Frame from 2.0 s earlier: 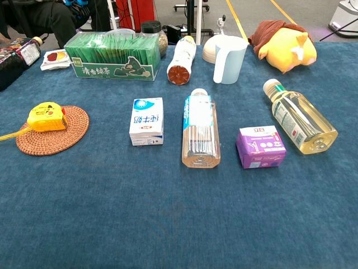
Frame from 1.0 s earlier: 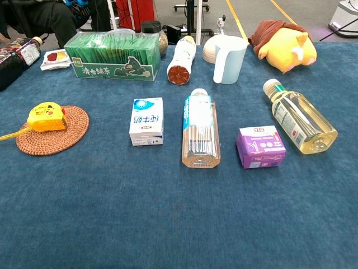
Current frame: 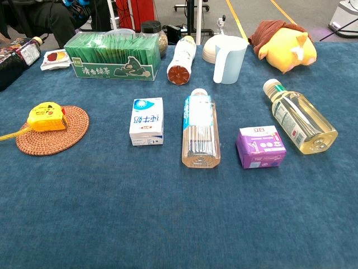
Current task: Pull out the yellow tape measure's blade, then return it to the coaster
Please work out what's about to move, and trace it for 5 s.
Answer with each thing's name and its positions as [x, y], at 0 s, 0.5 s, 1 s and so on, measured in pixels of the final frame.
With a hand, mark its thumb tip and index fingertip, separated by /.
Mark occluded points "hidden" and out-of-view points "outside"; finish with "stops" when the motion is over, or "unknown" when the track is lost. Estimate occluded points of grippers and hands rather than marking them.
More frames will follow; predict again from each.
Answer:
yellow tape measure: [48, 117] [48, 117] [48, 117] [48, 117] [48, 117] [46, 118] [48, 114] [57, 92] [85, 67] [127, 52] [156, 50]
left robot hand: outside [4, 115]/[25, 88] [21, 119]/[41, 91] [32, 125]/[49, 96] [43, 126]/[59, 99] [45, 127]/[56, 106] [48, 124]/[59, 103] [55, 103]/[68, 80] [80, 78]/[99, 54] [122, 62]/[144, 39] [152, 59]/[173, 35]
right robot hand: outside outside outside outside outside outside outside outside outside [325, 73]/[324, 7] [297, 72]/[304, 12]

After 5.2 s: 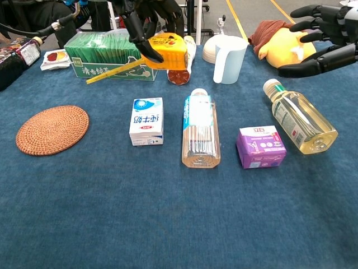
yellow tape measure: [164, 52] [183, 55] [205, 52] [219, 54] [224, 58] [221, 63] [213, 65] [205, 66] [200, 66] [200, 66] [203, 68]
left robot hand: [162, 61]/[180, 37] [181, 64]/[196, 41] [204, 61]/[213, 36] [220, 62]/[224, 38] [225, 67]/[229, 42] [222, 71]/[226, 47] [214, 72]/[219, 49] [205, 73]/[211, 50] [201, 73]/[207, 50] [201, 74]/[207, 51] [204, 75]/[210, 53]
right robot hand: [279, 71]/[291, 15] [258, 69]/[280, 17] [246, 67]/[270, 17] [238, 70]/[262, 23] [235, 69]/[259, 25] [233, 70]/[259, 27] [236, 71]/[260, 30] [242, 70]/[261, 36] [247, 67]/[259, 47] [253, 65]/[261, 58] [258, 64]/[264, 58]

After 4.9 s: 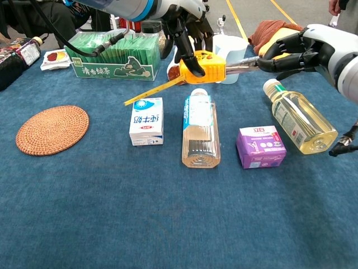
yellow tape measure: [203, 67] [204, 68] [203, 68] [204, 68] [203, 68] [196, 68] [179, 68] [152, 66] [116, 68] [97, 72] [108, 70]
left robot hand: [203, 75]/[209, 52] [204, 76]/[210, 53] [204, 75]/[210, 52] [205, 76]/[211, 53] [204, 77]/[210, 54] [196, 76]/[203, 53] [179, 75]/[186, 53] [151, 74]/[161, 52] [115, 76]/[127, 54] [95, 79]/[109, 58] [107, 77]/[120, 56]
right robot hand: [257, 64]/[264, 58] [259, 64]/[263, 58] [264, 64]/[265, 56] [275, 64]/[271, 55] [282, 65]/[275, 55] [287, 64]/[280, 54] [304, 57]/[296, 48] [326, 52]/[318, 43] [342, 50]/[335, 41] [346, 49]/[339, 41] [336, 49]/[329, 40]

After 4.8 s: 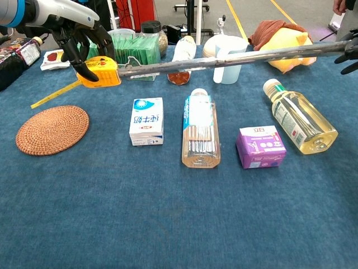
yellow tape measure: [99, 72] [122, 66] [153, 61] [167, 59] [154, 56] [138, 57] [124, 61] [92, 73] [45, 98] [36, 116] [34, 118]
left robot hand: [97, 80]/[111, 58] [121, 73]/[133, 52] [153, 69]/[163, 47] [167, 66]/[174, 44] [153, 62]/[162, 40] [137, 64]/[148, 42] [123, 68]/[135, 47] [90, 81]/[102, 59] [43, 108]/[57, 85] [35, 126]/[48, 104] [31, 126]/[46, 104]
right robot hand: [346, 50]/[339, 41] [322, 47]/[314, 38] [286, 48]/[278, 37] [269, 49]/[269, 25] [279, 41]/[290, 12] [279, 40]/[293, 12] [279, 45]/[294, 15] [289, 55]/[301, 20] [299, 66]/[308, 28] [304, 70]/[311, 31] [306, 68]/[313, 29]

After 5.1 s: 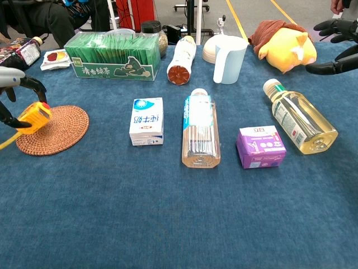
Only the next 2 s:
yellow tape measure: [34, 118] [55, 123] stops
right robot hand: [306, 68]/[314, 28] [326, 66]/[329, 20] outside outside outside

